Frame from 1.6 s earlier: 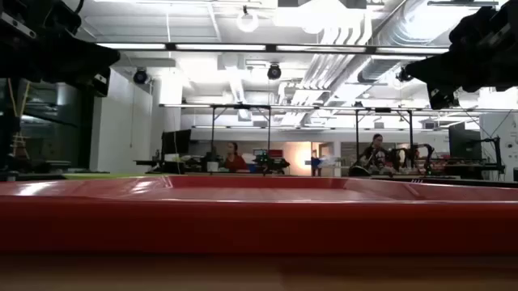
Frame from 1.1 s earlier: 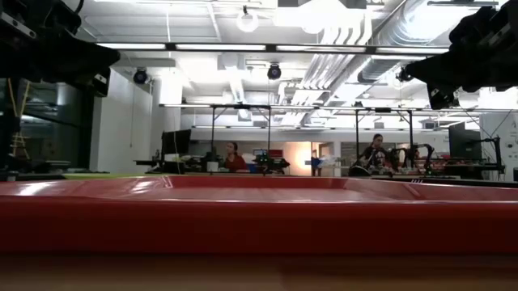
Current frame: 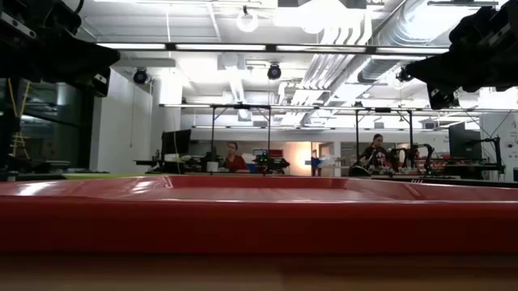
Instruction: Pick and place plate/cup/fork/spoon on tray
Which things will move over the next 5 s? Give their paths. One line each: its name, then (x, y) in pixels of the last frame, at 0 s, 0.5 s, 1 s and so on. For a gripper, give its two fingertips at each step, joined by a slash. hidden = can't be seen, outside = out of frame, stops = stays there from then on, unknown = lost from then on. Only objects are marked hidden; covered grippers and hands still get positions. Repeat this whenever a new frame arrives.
red tray: (259, 212) (259, 212) (259, 212) (259, 212) (259, 212) (275, 214) (295, 217) (316, 219) (330, 220) (343, 220) (356, 220)
robot's left gripper: (118, 56)/(118, 55) (118, 56)/(118, 55) (120, 51)/(120, 50) (145, 11)/(145, 11) outside outside (166, 0)/(166, 0) (167, 3)/(167, 3) (197, 51)/(197, 51) (204, 177)/(204, 177) (180, 195)/(180, 195)
robot's right gripper: (405, 71)/(405, 71) (405, 71)/(405, 71) (405, 71)/(405, 71) (405, 71)/(405, 71) (416, 13)/(416, 13) (374, 70)/(374, 70) outside outside outside outside outside

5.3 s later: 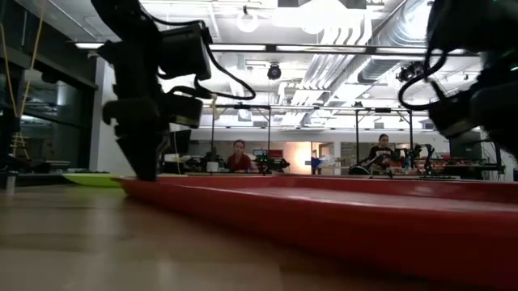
red tray: (344, 215) (312, 205) (295, 200) (292, 198) (291, 198) (291, 198) (291, 198) (289, 198) (281, 199) stops
robot's left gripper: (150, 195)/(150, 195) (111, 201)/(111, 201) (153, 187)/(153, 187) (203, 202)/(203, 202) (241, 156)/(241, 156) (141, 125)/(141, 125) (101, 178)/(101, 178) (99, 197)/(99, 197) (76, 198)/(76, 198) (78, 148)/(78, 148) (101, 146)/(94, 147)
robot's right gripper: outside (458, 205)/(458, 205) (398, 195)/(398, 195) (377, 176)/(377, 176) (376, 158)/(376, 158) (468, 155)/(468, 155) (503, 188)/(503, 188) (483, 198)/(483, 198) (468, 196)/(468, 196) (482, 171)/(482, 171) (459, 158)/(459, 158)

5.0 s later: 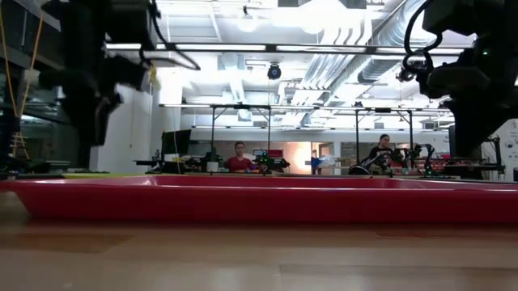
lime green plate: (118, 179) (118, 179) (119, 179) (124, 177) (132, 165) (190, 132) (284, 101) (379, 70) (391, 93) (383, 130) (377, 168)
robot's left gripper: (101, 146)/(94, 147) (106, 159)/(95, 172) (116, 172)/(105, 188) (119, 176)/(117, 182) (126, 160)/(126, 160) (167, 96)/(167, 96) (213, 41)/(213, 41) (300, 40)/(300, 40) (320, 118)/(320, 118) (327, 132)/(324, 135) (331, 136)/(321, 147)
robot's right gripper: (459, 158)/(459, 158) (445, 155)/(445, 155) (442, 154)/(442, 154) (432, 150)/(432, 150) (430, 149)/(430, 149) (425, 147)/(425, 147) (416, 100)/(416, 100) (417, 68)/(417, 68) stops

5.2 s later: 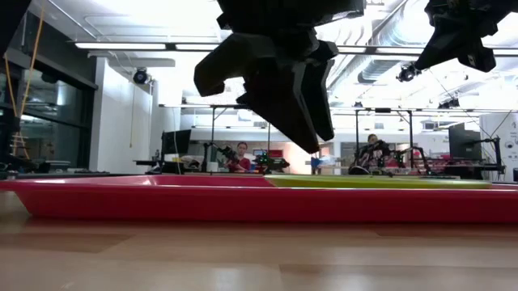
fork with orange handle: hidden hidden hidden hidden hidden hidden hidden hidden hidden (405, 134) (375, 105)
robot's left gripper: (329, 139)/(317, 151) (278, 87)/(268, 86) (251, 22)/(255, 10) (227, 5)/outside outside outside outside outside outside outside outside
robot's right gripper: (415, 68)/(415, 68) (412, 64)/(412, 64) (407, 67)/(407, 67) (399, 61)/(399, 61) (377, 56)/(387, 69) (389, 139)/(419, 144) (392, 176)/(423, 176) (397, 192)/(413, 192) (407, 182)/(410, 182) (396, 134)/(397, 134) (357, 104)/(359, 105)

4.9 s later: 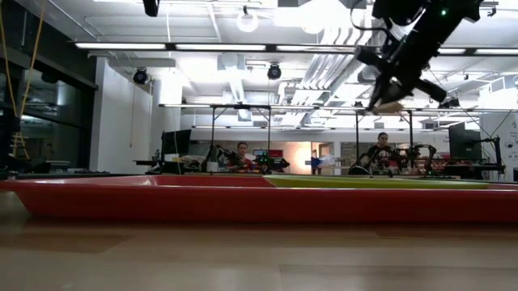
lime green plate: (377, 185) (377, 185) (377, 185) (377, 185) (377, 185) (377, 185) (377, 185) (379, 185) (383, 186) (386, 186) (388, 186)
fork with orange handle: (382, 109) (347, 87) (312, 65) (278, 44) (214, 107) (195, 171) (213, 183) (222, 189) (224, 191) (227, 194) (229, 194)
robot's right gripper: (367, 111)/(369, 112) (336, 75)/(337, 77) (319, 49)/(320, 51) (253, 56)/(255, 59) (200, 115)/(203, 117) (192, 174)/(195, 175) (208, 183)/(212, 184) (216, 193)/(222, 194) (209, 193)/(223, 197) (198, 186)/(233, 196) (199, 186)/(237, 196)

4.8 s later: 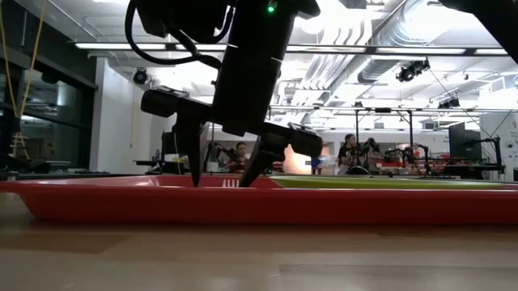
robot's right gripper: (197, 187)/(235, 198) (202, 172)/(239, 182) (216, 87)/(248, 98) (392, 33)/(421, 41) outside outside outside outside outside outside outside

